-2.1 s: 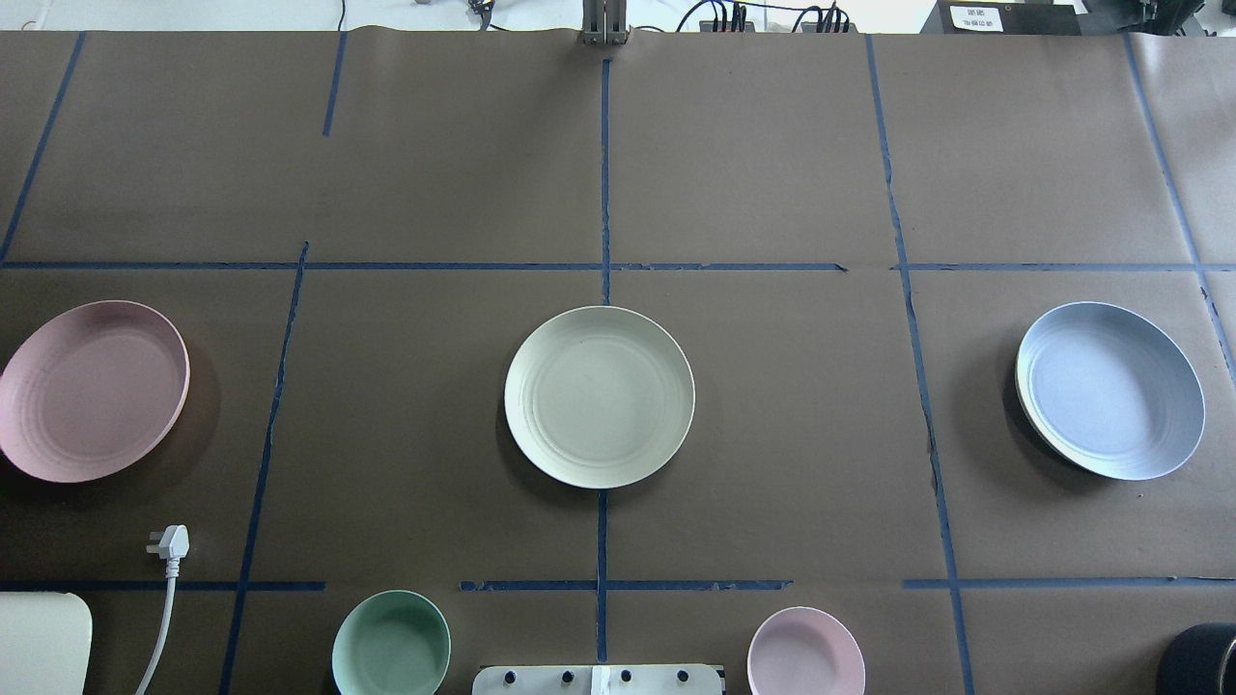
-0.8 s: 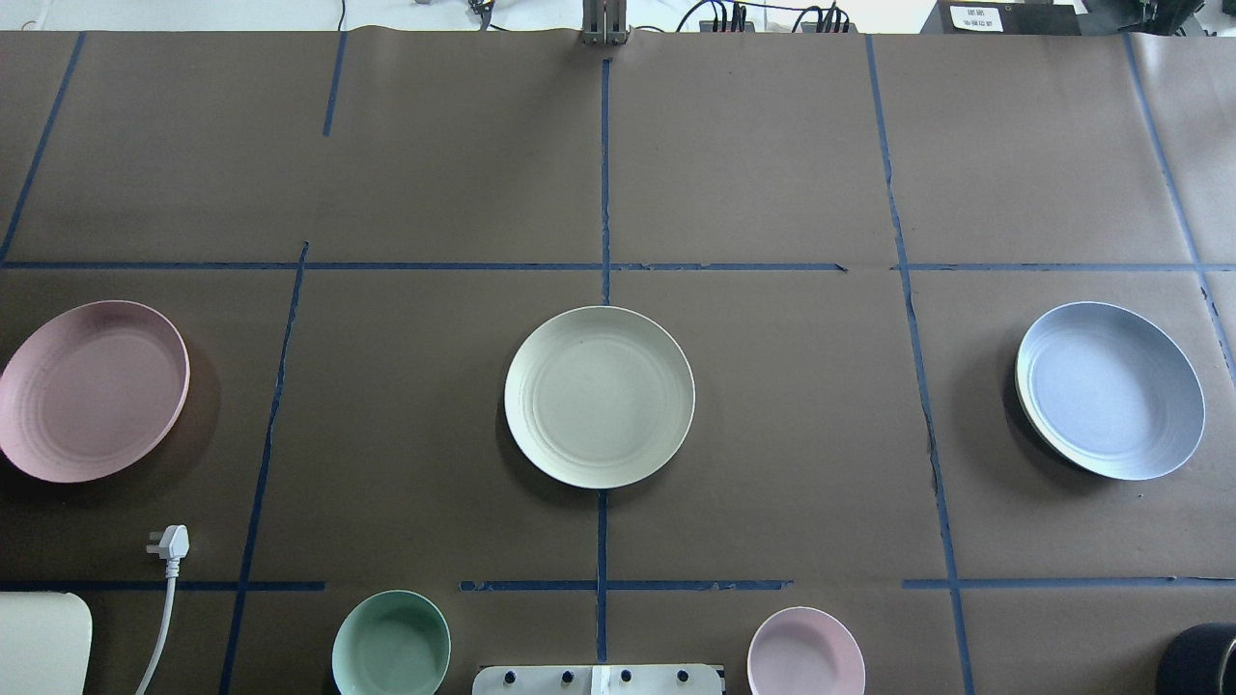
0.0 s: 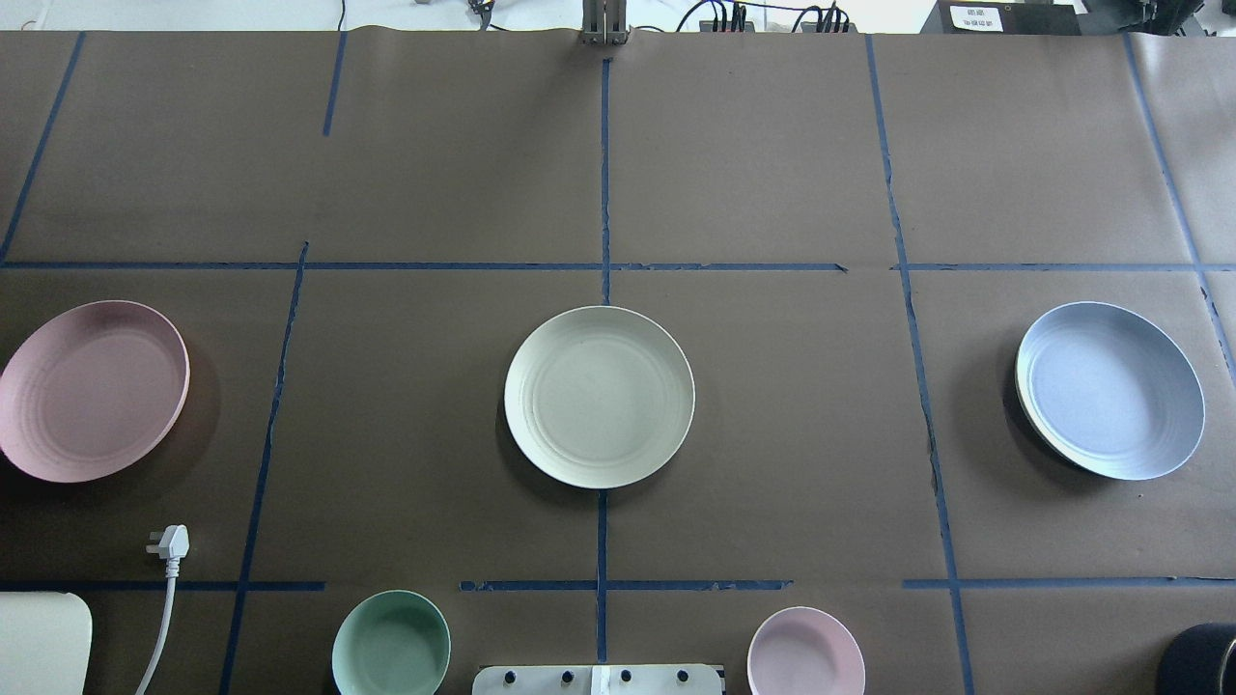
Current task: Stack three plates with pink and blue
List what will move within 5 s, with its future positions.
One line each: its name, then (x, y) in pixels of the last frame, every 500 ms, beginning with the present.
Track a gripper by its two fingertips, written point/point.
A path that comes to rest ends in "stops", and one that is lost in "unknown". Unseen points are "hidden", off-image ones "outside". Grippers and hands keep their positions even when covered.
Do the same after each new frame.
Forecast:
pink plate: (93, 390) (93, 390) (101, 387) (177, 353) (300, 325) (412, 351) (523, 377) (601, 396) stops
blue plate: (1110, 390) (1110, 390) (1110, 390) (1110, 390) (1110, 390) (1110, 390) (1110, 390) (1110, 390) (1110, 390) (1110, 390) (1056, 365)
robot's left gripper: outside outside/(11, 365) outside/(24, 378) (98, 341)/(101, 340) (374, 317)/(377, 317) (502, 377)/(506, 377) (456, 358)/(511, 355) (420, 332)/(481, 325) stops
robot's right gripper: outside outside outside outside outside outside outside (1202, 364)/outside (1162, 383)/(1219, 384) (1164, 387)/(1195, 387) (1096, 341)/(1099, 341)

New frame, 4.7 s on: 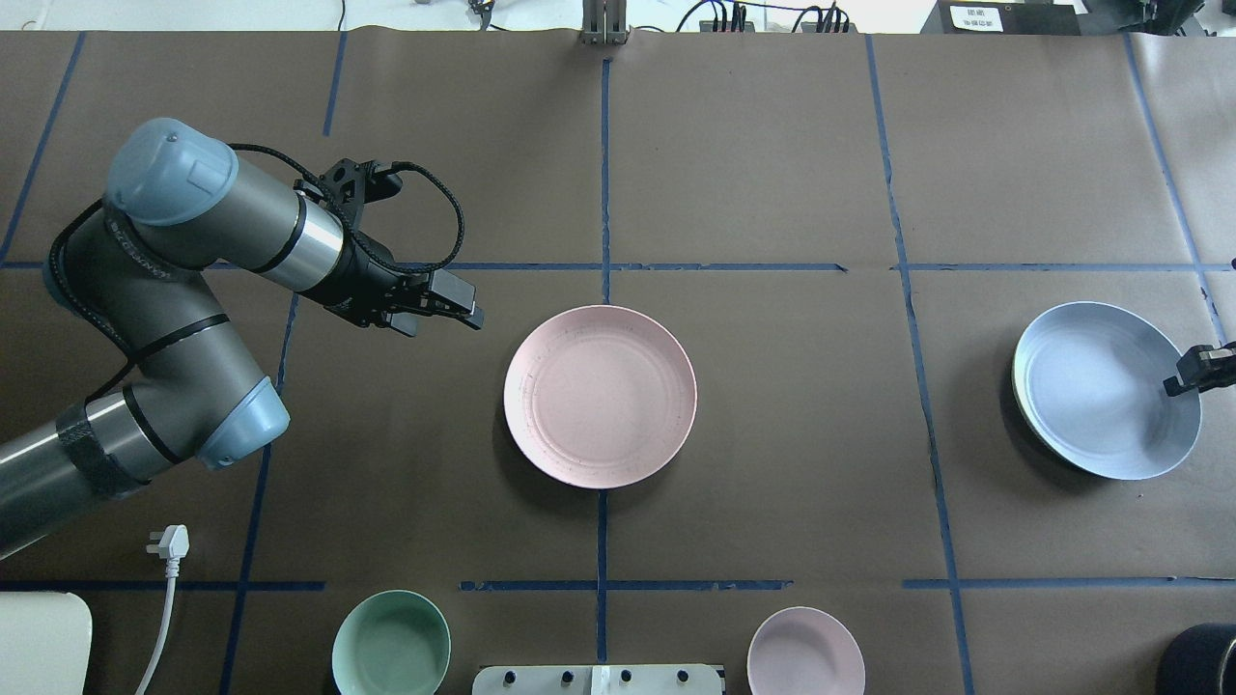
blue plate: (1107, 390) (984, 351) (743, 362) (601, 392) stops
robot's left gripper: (416, 330)/(478, 323) (414, 328)/(476, 322) (404, 314)/(466, 306) (401, 308)/(463, 298) (354, 292)/(416, 277) (161, 245)/(222, 247) outside outside outside outside outside
robot's right gripper: (1162, 378)/(1170, 378) (966, 318)/(969, 319) (735, 367)/(738, 368) (687, 403)/(694, 405) (740, 344)/(795, 362) (1006, 276)/(1069, 284) outside outside outside outside outside

